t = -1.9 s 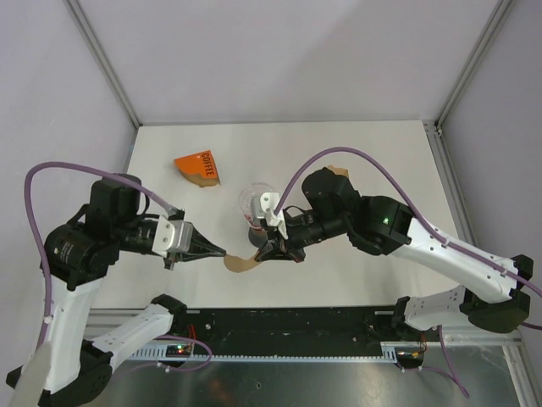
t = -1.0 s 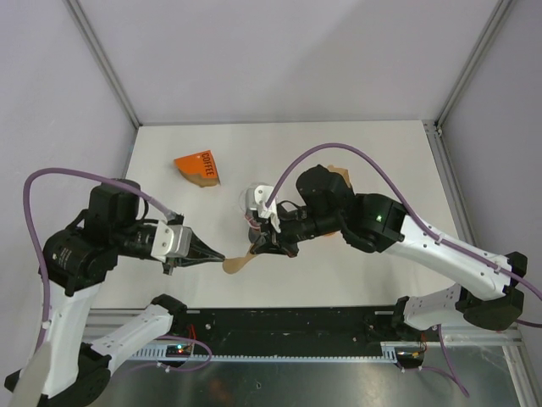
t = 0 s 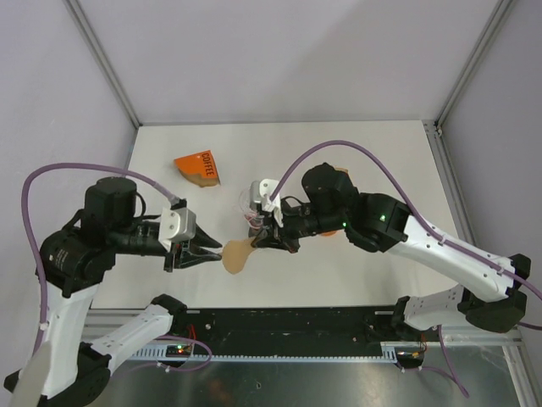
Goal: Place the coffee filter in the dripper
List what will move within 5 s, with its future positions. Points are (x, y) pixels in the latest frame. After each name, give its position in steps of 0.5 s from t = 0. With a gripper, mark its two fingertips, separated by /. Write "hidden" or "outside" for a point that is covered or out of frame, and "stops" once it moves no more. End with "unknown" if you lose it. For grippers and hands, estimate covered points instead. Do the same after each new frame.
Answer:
brown paper coffee filter: (237, 254) (246, 235) (240, 233) (237, 239) (236, 246) (238, 251) (239, 252) (240, 252) (240, 253) (240, 254) (242, 259)
robot's left gripper: (223, 247)/(223, 256) (211, 219)/(215, 265) (228, 238)/(225, 258) (228, 240)/(228, 240) (224, 248)/(224, 248) (225, 255)/(225, 255) stops
robot's right gripper: (252, 243)/(252, 243) (272, 225)/(272, 225) (256, 232)/(256, 232) (252, 234)/(252, 233) (270, 256)/(273, 222) (235, 244)/(240, 225) (232, 248)/(233, 243) (235, 247)/(235, 244) stops

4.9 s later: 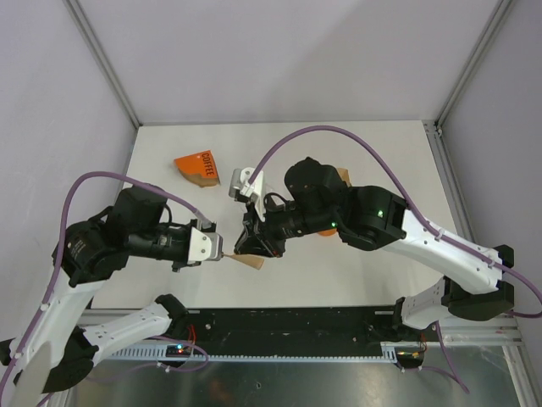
brown paper coffee filter: (243, 259) (240, 259) (240, 257) (240, 256) (239, 250) (239, 247) (240, 246) (240, 245) (239, 248) (236, 253) (232, 257)
robot's left gripper: (224, 255)/(224, 255) (224, 255)/(224, 255) (224, 255)/(224, 255) (224, 255)/(224, 255) (220, 251)/(220, 251) (215, 246)/(215, 246) (215, 246)/(215, 246) (216, 246)/(216, 246) (216, 246)/(216, 246) (215, 242)/(215, 242) (214, 241)/(214, 241)
robot's right gripper: (235, 250)/(235, 247) (234, 252)/(235, 250) (234, 255)/(235, 249) (235, 254)/(235, 254) (237, 236)/(237, 236) (233, 241)/(234, 239) (230, 246)/(232, 241) (231, 243)/(231, 243) (232, 243)/(232, 243) (235, 239)/(235, 239) (229, 253)/(229, 253)

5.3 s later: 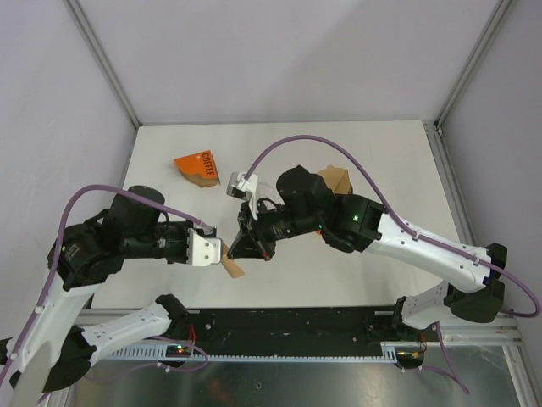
brown paper coffee filter: (229, 259) (225, 262) (223, 263) (223, 262) (219, 264) (218, 262) (222, 260) (229, 255) (235, 249) stops
robot's right gripper: (228, 254)/(228, 254) (225, 255)/(226, 254) (222, 261)/(223, 257) (220, 261)/(221, 256) (218, 262)/(218, 262) (214, 259)/(214, 259) (219, 252)/(219, 252) (212, 255)/(212, 255) (228, 255)/(233, 242) (225, 251)/(229, 239) (222, 251)/(225, 241)

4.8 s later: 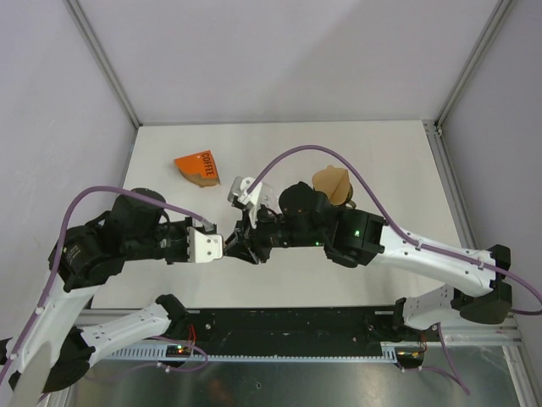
robot's right gripper: (223, 251)/(225, 243) (222, 251)/(225, 242) (225, 246)/(225, 244) (226, 244)/(226, 243) (228, 243)/(230, 240) (230, 243)/(230, 242) (230, 244)/(231, 242) (230, 248)/(231, 245) (229, 254)/(230, 250) (228, 253)/(228, 253) (230, 247)/(230, 245)

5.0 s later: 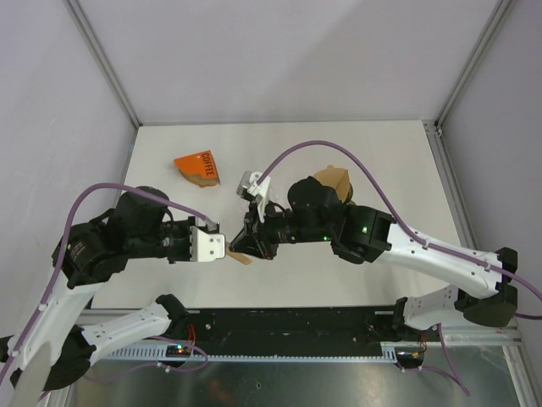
brown paper coffee filter: (235, 253) (235, 252) (237, 247) (237, 246) (237, 246) (237, 246) (236, 251) (231, 257) (233, 260) (231, 245) (224, 238)
robot's left gripper: (212, 241)/(212, 241) (213, 241)/(213, 241) (213, 241)/(213, 241) (213, 241)/(213, 241) (213, 241)/(213, 241) (213, 241)/(213, 241) (215, 238)/(215, 243) (220, 239)/(218, 263) (217, 238)/(214, 265) (216, 238)/(210, 285) (222, 237)/(219, 271)
robot's right gripper: (230, 247)/(230, 245) (230, 247)/(230, 247) (228, 248)/(229, 245) (228, 247)/(229, 243) (227, 245)/(229, 240) (228, 240)/(228, 240) (222, 249)/(222, 249) (229, 249)/(229, 249) (242, 246)/(242, 246) (236, 236)/(236, 236) (227, 232)/(227, 232)

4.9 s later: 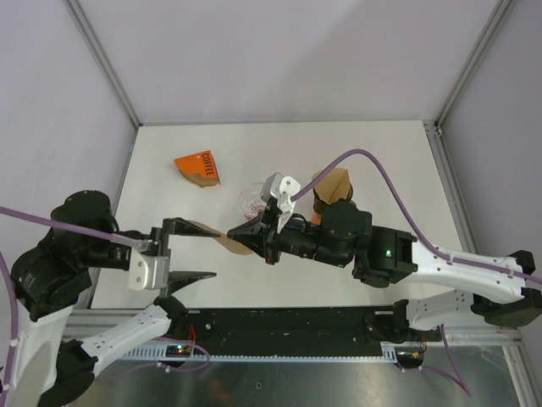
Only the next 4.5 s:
brown paper coffee filter: (224, 238) (222, 237) (222, 239) (229, 255) (216, 269) (193, 287) (185, 283) (183, 284) (185, 277) (191, 259)
robot's left gripper: (222, 237)/(218, 272) (224, 235)/(222, 263) (224, 227)/(222, 259) (227, 234)/(225, 259) (226, 244)/(225, 259) (226, 235)/(225, 255) (186, 237)/(194, 266) (191, 261)/(191, 288) (192, 275)/(192, 275) (199, 245)/(202, 260)
robot's right gripper: (228, 232)/(228, 232) (227, 233)/(227, 233) (228, 229)/(228, 229) (228, 228)/(228, 228) (230, 219)/(230, 219) (239, 219)/(240, 216) (257, 235)/(271, 214) (281, 238)/(296, 215) stops

